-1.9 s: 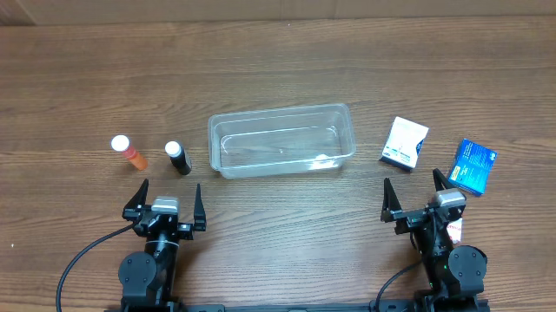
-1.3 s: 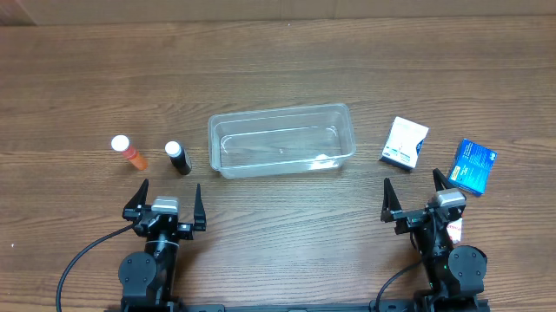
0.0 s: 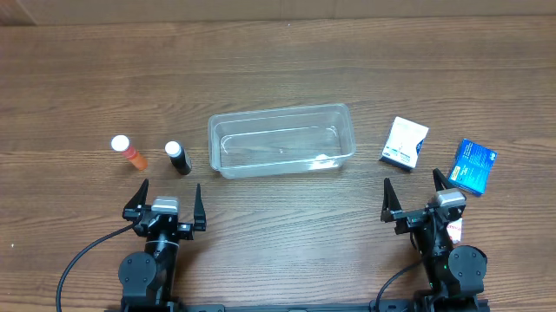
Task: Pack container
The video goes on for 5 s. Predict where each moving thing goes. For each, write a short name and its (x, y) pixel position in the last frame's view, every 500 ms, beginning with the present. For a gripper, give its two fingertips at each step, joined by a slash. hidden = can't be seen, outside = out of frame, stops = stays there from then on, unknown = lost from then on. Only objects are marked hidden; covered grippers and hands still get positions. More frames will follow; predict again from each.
robot's left gripper: (149, 182)/(197, 186) (150, 182)/(197, 185) (154, 184)/(202, 189) (152, 191)/(200, 188) (144, 176)/(193, 168) (144, 165)/(188, 155) (151, 151)/(192, 142) (167, 154)/(200, 148) (171, 158)/(195, 154) (174, 160)/(191, 158) (175, 161)/(185, 159)
robot's right gripper: (387, 181)/(433, 172) (387, 181)/(432, 173) (390, 182)/(435, 176) (389, 168)/(435, 167) (397, 163)/(445, 167) (412, 160)/(460, 170) stops

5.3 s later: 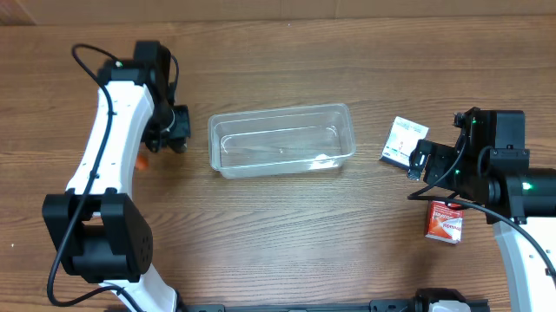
dark bottle with white cap: (173, 138) hidden hidden hidden (228, 141) stops
robot's left gripper: (168, 145)/(180, 143) (198, 109)/(211, 108) (223, 133)/(235, 133) (225, 141)/(236, 141) (220, 149)/(238, 148) (211, 126)/(241, 125) (143, 132)/(183, 126) (86, 169)/(136, 145) (108, 165)/(147, 144) (120, 159)/(144, 146) (126, 156)/(138, 149)
robot's right gripper: (412, 162)/(460, 173) (412, 162)/(460, 173) (412, 162)/(460, 173) (412, 162)/(459, 173) (412, 162)/(459, 173) (412, 162)/(459, 173) (412, 161)/(459, 172) (439, 159)/(486, 180) stops

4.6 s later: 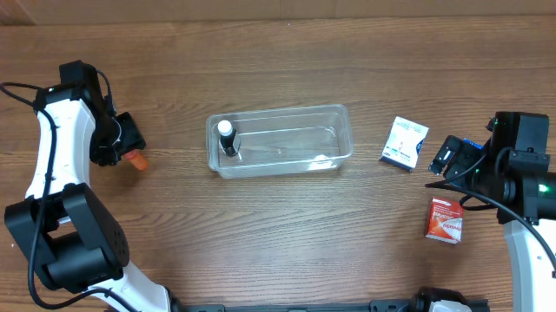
orange tube with white cap: (130, 153) (132, 153) (139, 156) (170, 153) (202, 150) (217, 151) (220, 154) (221, 155) stops
robot's left gripper: (122, 158)/(142, 147) (127, 155)/(137, 150) (135, 160)/(143, 156) (181, 148)/(191, 146) (199, 150)/(210, 148) (213, 155)/(222, 154) (218, 158)/(227, 157) (216, 158)/(229, 157) (215, 159)/(229, 158) (211, 155)/(230, 154) (199, 140)/(226, 139)

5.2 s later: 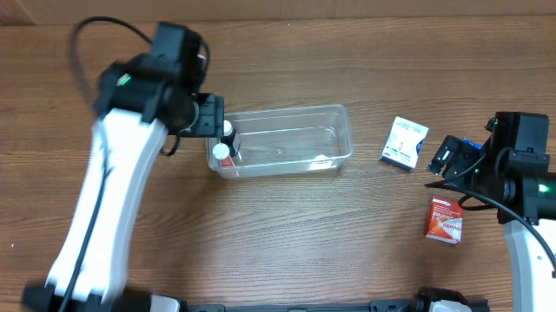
white box: (405, 143) (405, 143) (405, 143) (405, 143) (405, 143) (404, 143) (403, 143) (402, 144) (395, 144) (362, 138) (328, 133)
robot's left gripper: (174, 122)/(218, 121) (118, 117)/(174, 105) (103, 126)/(156, 107) (108, 128)/(159, 110) (108, 130)/(160, 113) stops
robot's right gripper: (437, 160)/(483, 182) (436, 118)/(483, 138) (392, 130)/(433, 143) (388, 137)/(427, 148) (388, 132)/(427, 142) (385, 136)/(423, 146) (384, 139)/(422, 148) (388, 144)/(417, 150) (391, 146)/(418, 152) (375, 107)/(408, 109) (314, 131)/(344, 126)

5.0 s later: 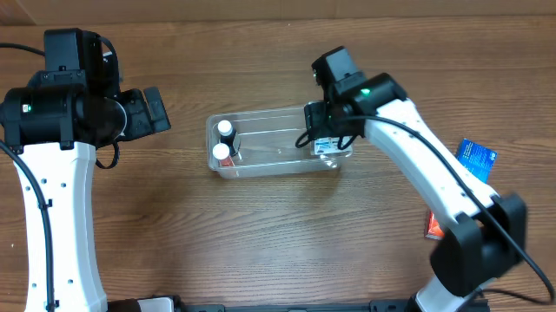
white box: (328, 133) (325, 138) (322, 140) stops
blue box: (473, 166) (473, 166) (473, 166) (473, 166) (473, 166) (473, 166) (473, 166) (472, 167) (468, 146) (357, 99) (285, 133)
robot's right gripper: (314, 131)/(344, 126) (311, 137)/(339, 132) (306, 139)/(344, 132) (353, 88)/(402, 93) (495, 117)/(535, 146) (468, 145)/(507, 163) (452, 161)/(488, 177) (455, 165)/(482, 177) (451, 142)/(478, 154) (339, 105)/(372, 102) (271, 139)/(301, 134)

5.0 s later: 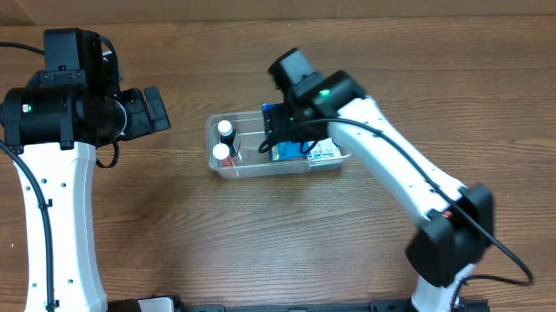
blue box: (285, 133) (282, 141) (280, 141) (278, 143) (276, 145) stops
red box: (445, 220) hidden (445, 220) (445, 220) (445, 220) (445, 220) (445, 220) (445, 220) (445, 220) (444, 216) (443, 208)
robot's right gripper: (271, 139)/(301, 134) (267, 147)/(296, 143) (267, 142)/(296, 138) (265, 144)/(304, 138) (276, 136)/(317, 129) (401, 118)/(452, 141) (428, 172)/(464, 205) (429, 192)/(466, 218) (425, 208)/(464, 227) (421, 215)/(460, 234) (426, 215)/(455, 229)

